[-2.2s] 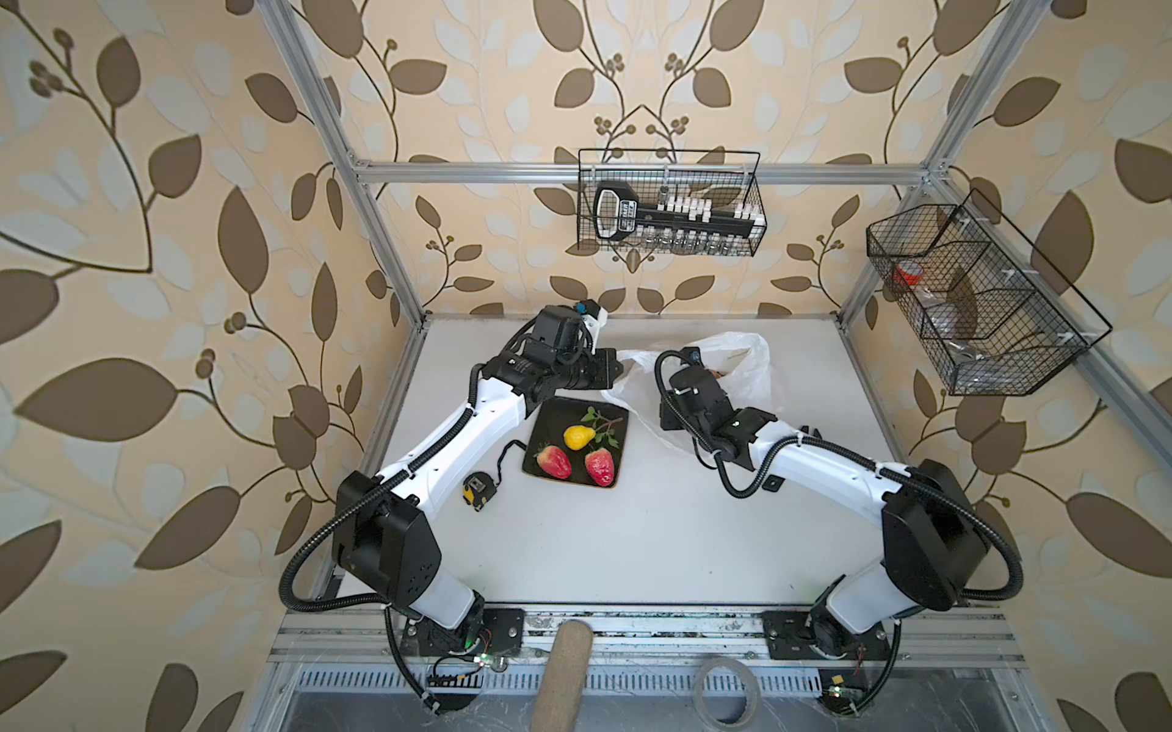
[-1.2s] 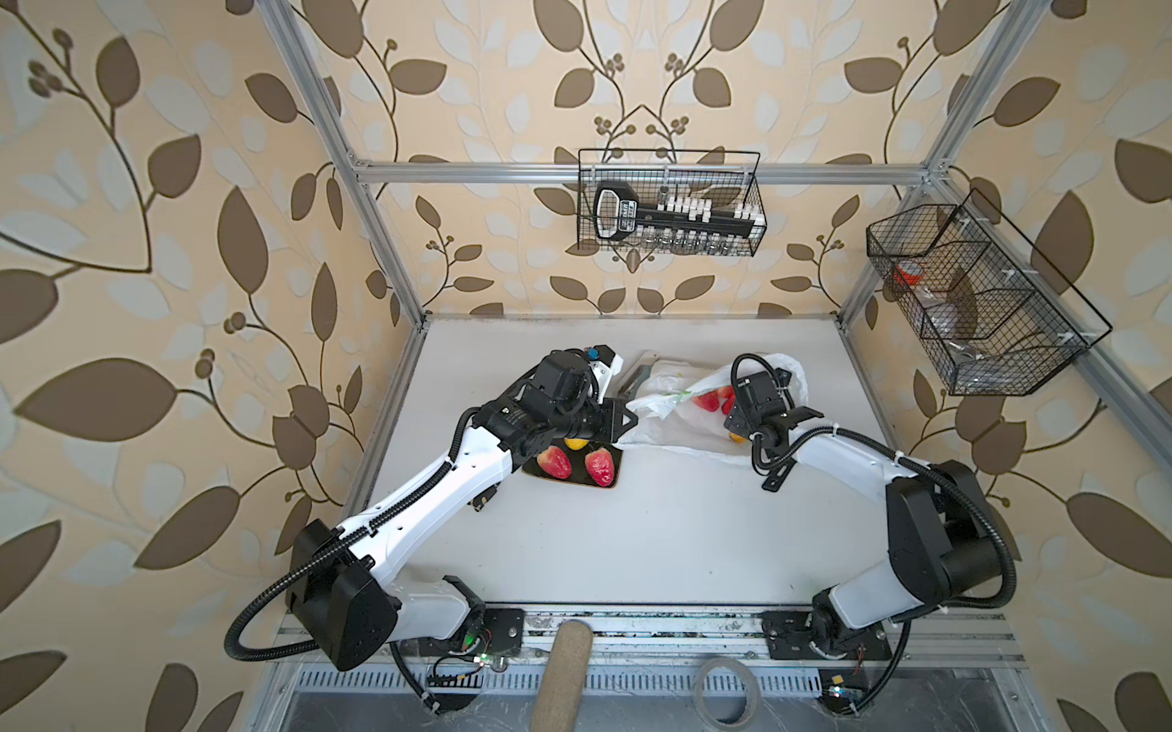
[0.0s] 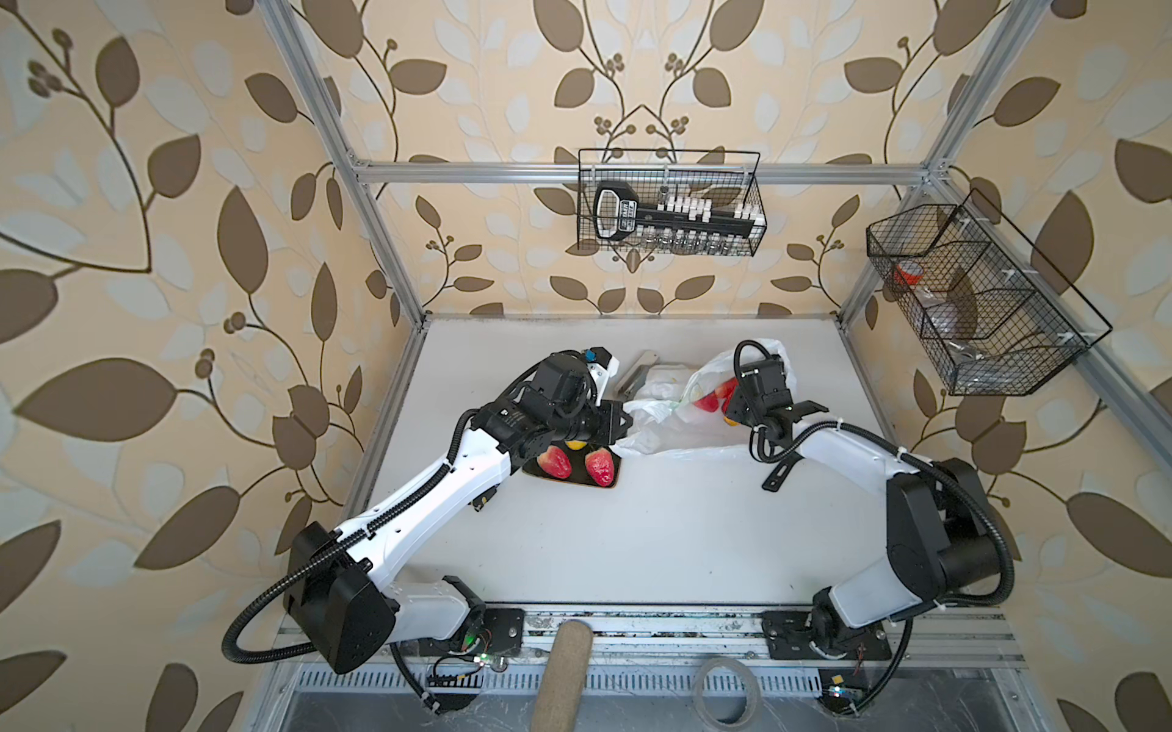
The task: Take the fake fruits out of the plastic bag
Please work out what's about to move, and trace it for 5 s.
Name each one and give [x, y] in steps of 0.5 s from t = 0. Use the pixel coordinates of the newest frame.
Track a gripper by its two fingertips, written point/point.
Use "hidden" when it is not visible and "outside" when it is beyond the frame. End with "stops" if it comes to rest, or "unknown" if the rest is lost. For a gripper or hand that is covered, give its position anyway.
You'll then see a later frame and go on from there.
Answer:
white plastic bag: [703, 403] [703, 408] [706, 423] [707, 428] [707, 428] [707, 427] [709, 421] [710, 415] [709, 421] [705, 415] [703, 408]
yellow-orange fake pear: [733, 417] [714, 425] [684, 447] [681, 449] [685, 448] [682, 454] [677, 463] [671, 472] [609, 486] hidden hidden
left gripper: [632, 419]/[630, 426] [641, 395]/[639, 403] [639, 398]/[638, 406] [635, 406]/[634, 414] [635, 406]/[634, 414] [637, 406]/[634, 415] [642, 405]/[638, 420] [647, 405]/[642, 425] [616, 369]/[611, 403] [571, 355]/[574, 395] [557, 357]/[564, 397]
right gripper: [723, 410]/[740, 410] [709, 406]/[718, 434] [677, 432]/[687, 457] [672, 441]/[681, 463] [681, 438]/[679, 462] [678, 436]/[678, 460] [679, 449]/[668, 473] [681, 462]/[659, 486] [618, 474]/[602, 502] [583, 459]/[571, 486] [578, 449]/[568, 476]

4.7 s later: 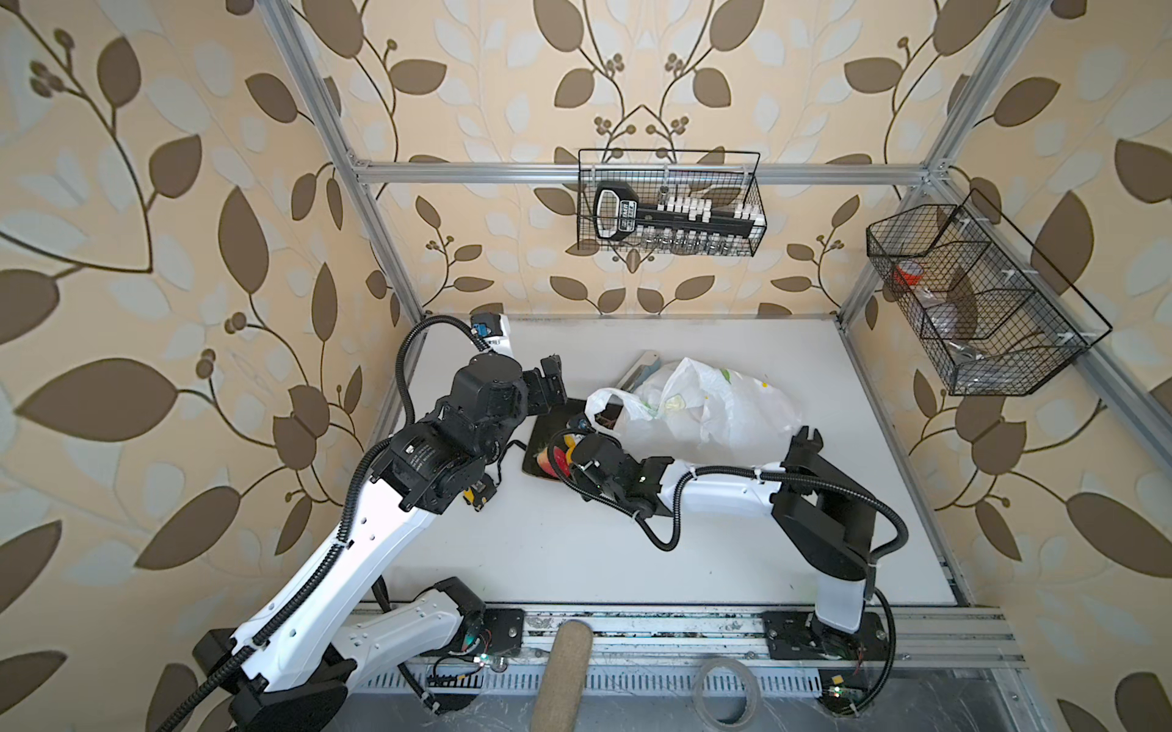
left gripper: [557, 355]/[564, 395] [557, 359]/[564, 399] [557, 359]/[564, 399] [592, 369]/[593, 406] [614, 401]/[611, 434] [616, 411]/[609, 441] [617, 406]/[604, 437] [619, 412]/[604, 437] [625, 397]/[619, 408] [630, 388]/[628, 395] [635, 381]/[633, 388]
right gripper: [579, 450]/[568, 476] [577, 448]/[568, 476] [584, 447]/[571, 476] [636, 438]/[640, 476] [653, 430]/[654, 464] [673, 427]/[676, 463] [679, 431]/[689, 466] [684, 433]/[696, 470] [700, 426]/[715, 470] [683, 420]/[700, 458] [692, 411]/[706, 443]

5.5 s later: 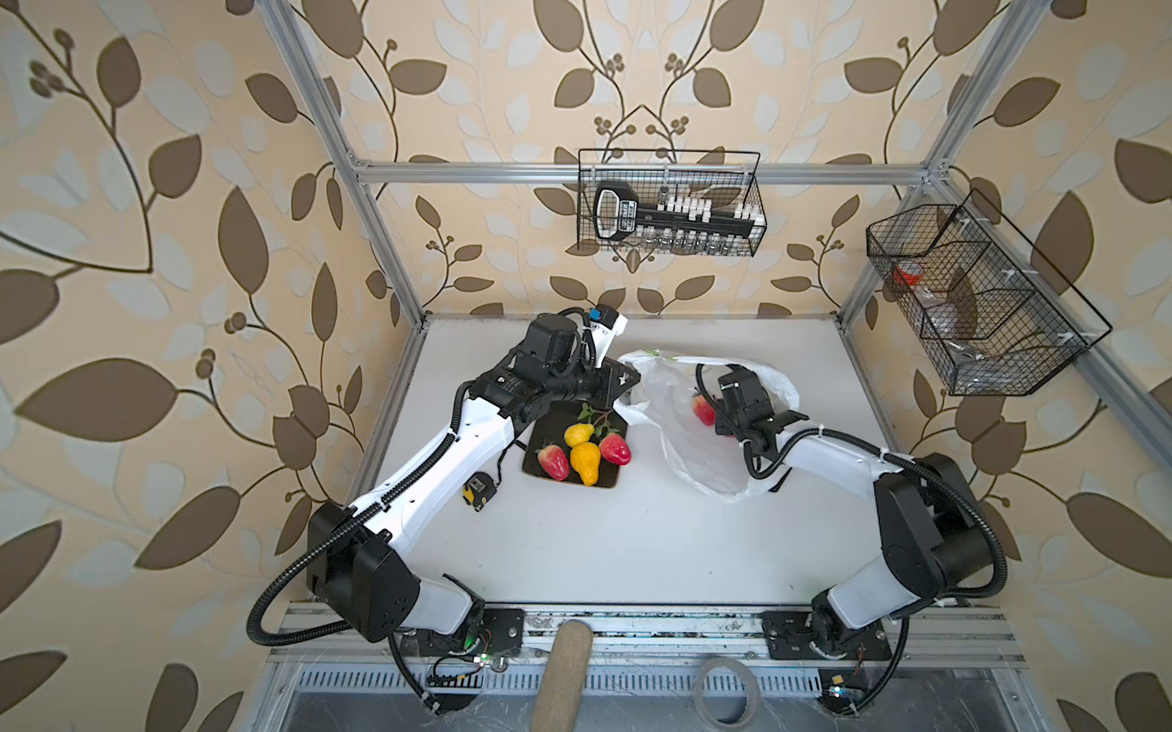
white plastic bag: [709, 419] [709, 414] [709, 410] [709, 411] [711, 410] [723, 404] [728, 400] [725, 400] [718, 408] stops
pale-topped fake strawberry: [707, 410] [705, 410] [703, 410] hidden hidden [700, 399] [712, 400] [686, 421] [639, 467] [587, 456] [552, 420]
left gripper: [639, 373]/[637, 381] [643, 380]/[641, 387] [646, 386]/[645, 393] [644, 384]/[643, 391] [643, 383]/[642, 391] [647, 386]/[645, 393] [648, 385]/[646, 392] [646, 387]/[645, 395] [657, 392]/[646, 414] [585, 348]/[586, 386] [521, 337]/[535, 382]
right gripper: [714, 401]/[721, 428] [701, 397]/[714, 421] [689, 393]/[707, 414] [688, 395]/[707, 413] [686, 398]/[707, 409] [687, 403]/[711, 399] [698, 408]/[726, 404] [673, 433]/[702, 424] [630, 481]/[656, 459] [581, 473]/[602, 450] [542, 434]/[565, 417]

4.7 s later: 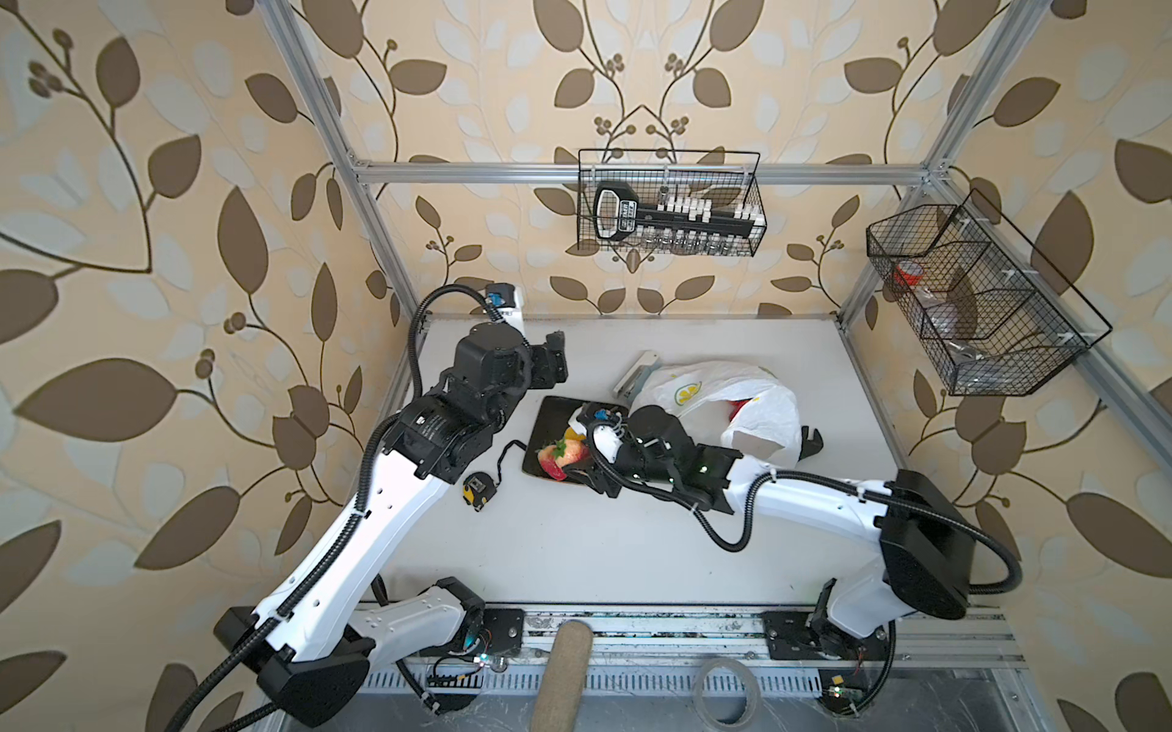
pale-topped fake strawberry: [569, 452] [544, 404] hidden hidden hidden [555, 414] [555, 414] hidden hidden hidden hidden
left gripper: [560, 333]/[566, 377] [502, 339]/[520, 384] [494, 357]/[513, 401] [496, 357]/[515, 401] [496, 357]/[515, 401] [515, 351]/[527, 395] [596, 449]/[579, 482] [623, 471]/[595, 493] [625, 446]/[610, 466] [629, 429]/[625, 436] [633, 420]/[629, 428]
right gripper: [564, 470]/[584, 447] [531, 415]/[555, 403] [542, 419]/[566, 406] [539, 417]/[564, 405] [531, 401]/[559, 393] [569, 373]/[597, 384] [650, 433]/[673, 465] [673, 443]/[695, 478] [680, 446]/[702, 483] [685, 452]/[708, 478] [692, 448]/[717, 460]

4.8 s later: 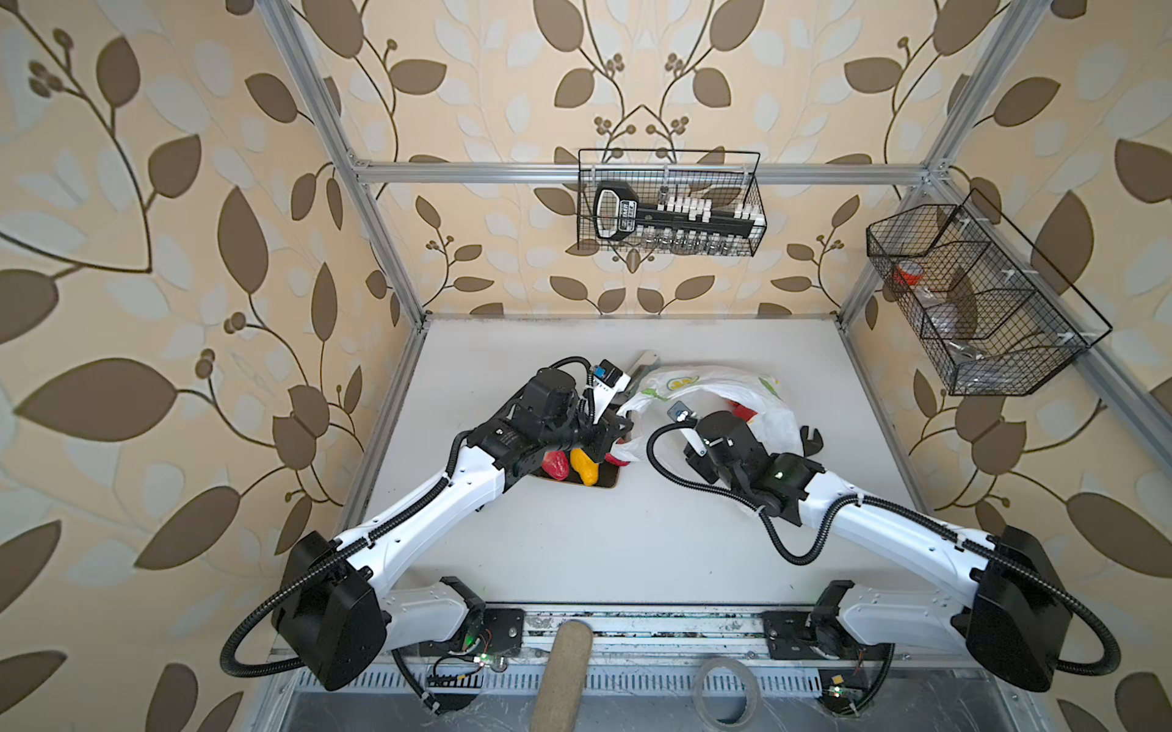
white plastic bag: [716, 419] [715, 425] [716, 425] [716, 420] [716, 418] [719, 417] [727, 423] [733, 422] [736, 423] stops
red fake apple: [742, 410] hidden [734, 426] [731, 419] [731, 415] [734, 417] [726, 421] [712, 423] [704, 421] [646, 433] [602, 415]
orange-red fake fruit: hidden hidden [729, 408] [726, 404] [723, 399] hidden hidden hidden hidden [771, 425] [771, 425]
left gripper: [632, 423]/[628, 430] [635, 415]/[631, 422] [641, 419]/[638, 427] [646, 427]/[642, 434] [644, 428]/[640, 436] [642, 419]/[638, 427] [651, 395]/[647, 402] [664, 371]/[659, 383] [674, 374]/[662, 394] [648, 355]/[630, 392] [571, 364]/[571, 406]
right gripper: [685, 450]/[712, 470] [705, 444]/[728, 440] [720, 427]/[742, 418] [719, 420]/[742, 411] [719, 417]/[742, 407] [725, 410]/[742, 418] [716, 419]/[736, 423] [699, 430]/[726, 424] [690, 433]/[719, 426] [637, 448]/[661, 432] [595, 429]/[614, 412]

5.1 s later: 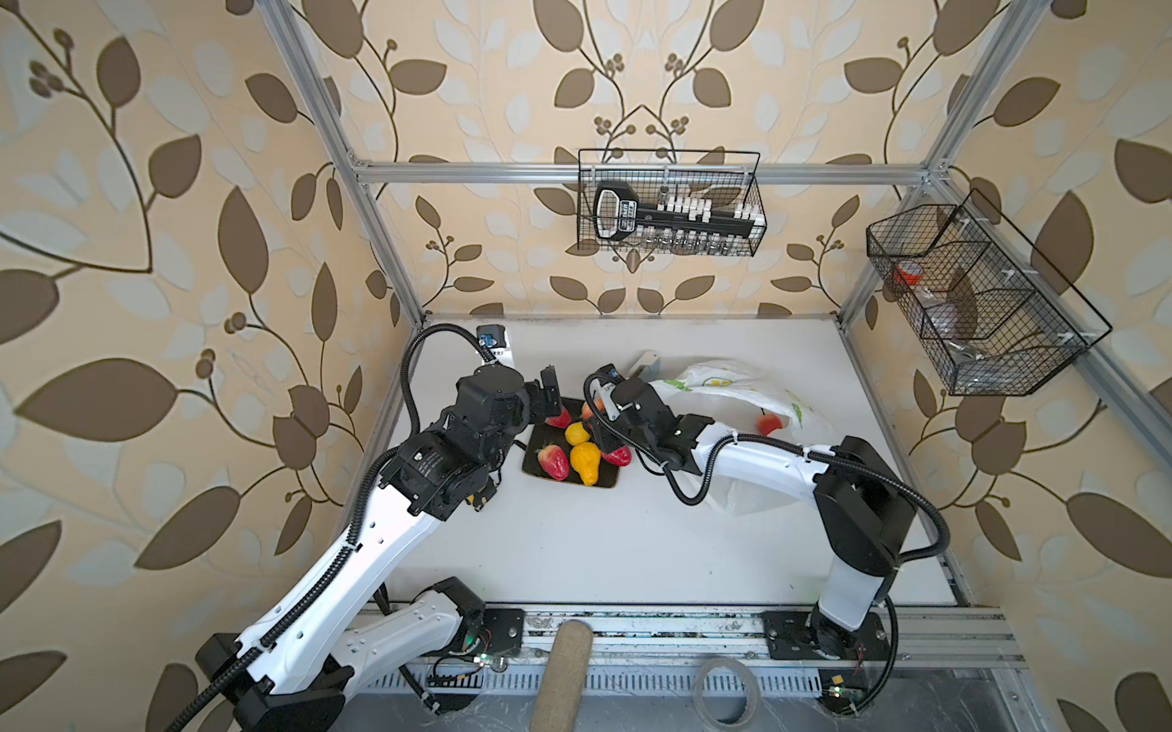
white plastic bag: [740, 430] [739, 430] [738, 430] [741, 430] [744, 428] [744, 427] [739, 428] [731, 432] [727, 430] [729, 419] [718, 403]
orange-red fake fruit: [771, 425] [771, 425] [771, 425] [771, 425] [771, 425] [771, 425] [765, 425] hidden hidden hidden [714, 393]
left gripper: [553, 368]/[559, 410] [550, 373]/[556, 415] [552, 376]/[557, 418] [575, 384]/[577, 424] [628, 405]/[622, 435] [637, 398]/[629, 424] [644, 389]/[637, 404] [650, 382]/[646, 390] [656, 392]/[652, 399] [652, 399]/[648, 406] [652, 403]/[648, 410]
right gripper: [588, 423]/[606, 406] [590, 427]/[611, 413] [595, 427]/[619, 415] [623, 427]/[644, 427] [675, 445]/[686, 482] [682, 449]/[690, 485] [693, 446]/[703, 478] [701, 436]/[716, 459] [721, 415]/[733, 439] [723, 406]/[734, 430] [714, 384]/[714, 410]

